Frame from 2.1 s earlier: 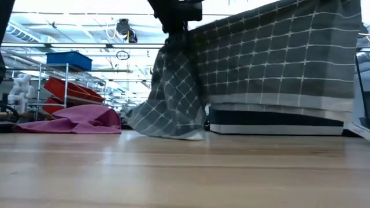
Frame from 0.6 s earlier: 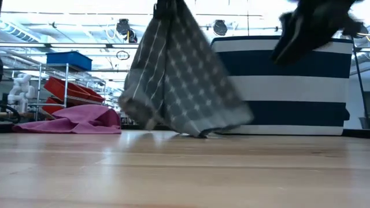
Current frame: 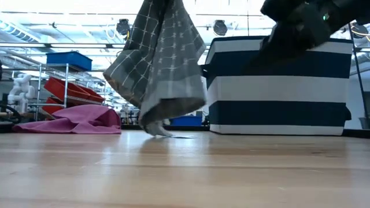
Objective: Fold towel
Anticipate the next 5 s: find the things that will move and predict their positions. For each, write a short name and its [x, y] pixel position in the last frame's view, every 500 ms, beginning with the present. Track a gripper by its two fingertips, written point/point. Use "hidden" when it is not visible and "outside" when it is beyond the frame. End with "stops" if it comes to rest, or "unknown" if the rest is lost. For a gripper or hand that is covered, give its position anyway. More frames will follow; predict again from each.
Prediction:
grey checked towel: [161, 66] [169, 66] [171, 66] [169, 66] [168, 66] [171, 69] [185, 72] [181, 65] [168, 72] [110, 89] [116, 86]
robot's left gripper: outside outside outside outside outside outside [154, 12]/[154, 12] [135, 14]/[135, 14] [130, 26]/[130, 26] [126, 22]/[126, 22] [149, 18]/[149, 18]
robot's right gripper: [240, 74]/[238, 76] [212, 78]/[214, 82] [205, 89]/[214, 90] [191, 97]/[200, 101] [186, 104]/[192, 105] [200, 105]/[200, 105] [254, 68]/[254, 68] [277, 33]/[277, 33] [288, 40]/[288, 40] [311, 60]/[311, 60] [267, 44]/[262, 47]

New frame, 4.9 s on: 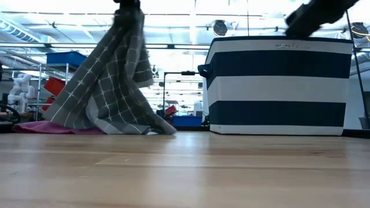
grey checked towel: [110, 87] [138, 85] [167, 84] [166, 85] [165, 86] [165, 88] [165, 91] [160, 96] [155, 100] [151, 103] [151, 103]
robot's left gripper: [141, 22]/[141, 22] [168, 8]/[168, 8] [173, 6]/[173, 6] [177, 9]/[177, 9] [178, 9]/[178, 9] [183, 9]/[183, 9] [185, 22]/[185, 22] [180, 27]/[180, 27] [148, 51]/[148, 51] [145, 57]/[145, 57] [146, 58]/[146, 58]
robot's right gripper: [282, 39]/[279, 42] [203, 32]/[206, 34] [181, 43]/[186, 45] [171, 62]/[180, 60] [169, 54]/[178, 55] [175, 52]/[186, 52] [175, 27]/[186, 27] [176, 39]/[187, 36] [192, 73]/[200, 65] [198, 91]/[204, 85] [196, 121]/[203, 113]

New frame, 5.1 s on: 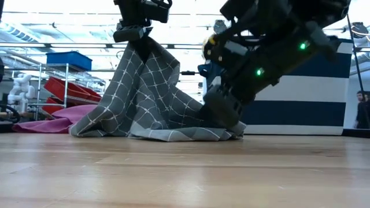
grey checked towel: [151, 103] [151, 103] [177, 79] [191, 76] [194, 84] [208, 96] [229, 112] [244, 124] [233, 121] [223, 118] [218, 117]
robot's left gripper: [146, 58]/[146, 58] [143, 58]/[143, 58] [134, 51]/[134, 51] [130, 50]/[130, 50] [138, 51]/[138, 51] [152, 55]/[152, 55] [143, 127]/[143, 127] [173, 131]/[173, 131] [173, 129]/[166, 134] [184, 108]/[174, 116] [175, 82]/[163, 89]
robot's right gripper: [197, 123]/[204, 114] [209, 126]/[209, 126] [237, 38]/[237, 38] [276, 15]/[276, 15] [282, 53]/[282, 53] [309, 55]/[309, 55] outside outside outside [329, 71]/[304, 84] [311, 131]/[289, 127]

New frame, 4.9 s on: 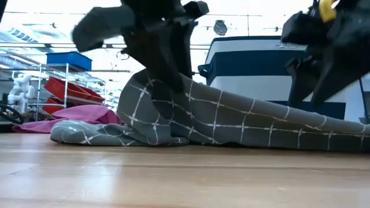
grey checked towel: [217, 117] [223, 117] [211, 124] [221, 126] [225, 129] [209, 132] [205, 134] [205, 134] [205, 134] [185, 138] [182, 138]
robot's left gripper: [187, 81]/[176, 88] [135, 74]/[125, 81] [146, 27]/[139, 31] [118, 106]/[110, 112] [111, 135]/[104, 140] [52, 126]/[44, 131] [119, 104]/[116, 109] [127, 121]/[125, 125] [126, 132]/[124, 135] [76, 138]/[73, 141] [96, 119]/[94, 121]
robot's right gripper: [309, 116]/[288, 116] [318, 157]/[293, 148] [335, 166]/[307, 156] [358, 160]/[327, 150] [362, 158]/[331, 147] [369, 157]/[335, 146] [364, 144]/[334, 137] [356, 141]/[329, 135] [351, 140]/[325, 134] [353, 140]/[327, 134] [339, 128]/[315, 124]

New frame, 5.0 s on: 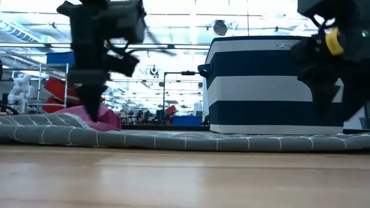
grey checked towel: [182, 138] [182, 138] [182, 138] [182, 138] [185, 136] [192, 132] [202, 125] [211, 118] stops
robot's left gripper: [96, 119]/[94, 121] [152, 114]/[152, 114] [182, 94]/[183, 91] [184, 91]/[185, 89] [186, 90]/[187, 88] [189, 111]/[191, 111] [209, 135]/[213, 134] [251, 113]/[257, 112] [235, 127]/[239, 127] [217, 131]/[219, 133] [248, 140]/[252, 140]
robot's right gripper: [339, 128]/[315, 124] [369, 117]/[334, 121] outside outside outside outside [337, 17]/[337, 17] [333, 16]/[333, 16] [343, 16]/[343, 16] [353, 15]/[353, 15] [356, 13]/[356, 13]

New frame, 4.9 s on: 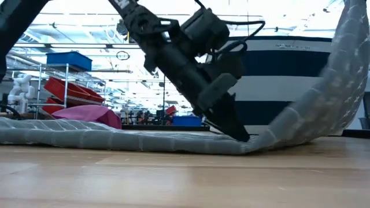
grey checked towel: [214, 120] [208, 122] [205, 122] [207, 119] [207, 118] [205, 120] [204, 121] [199, 121] [202, 125] [200, 127] [195, 133]
robot's left gripper: [242, 141]/[246, 141] [267, 111]/[272, 109] [277, 40]/[283, 32] [281, 9]/outside [264, 32]/[282, 17] [257, 35]/[276, 16] [249, 53]/[267, 42] [251, 48]/[261, 43] [256, 64]/[256, 63] [237, 81]/[237, 81] [226, 110]/[226, 110]
robot's right gripper: [354, 13]/[354, 13] [352, 13]/[352, 13] [343, 16]/[343, 16] [297, 30]/[297, 30] [271, 34]/[271, 34] [265, 43]/[265, 43] [249, 40]/[249, 40] [259, 44]/[259, 44] [270, 38]/[263, 40] [274, 41]/[261, 43] [268, 83]/[255, 82]

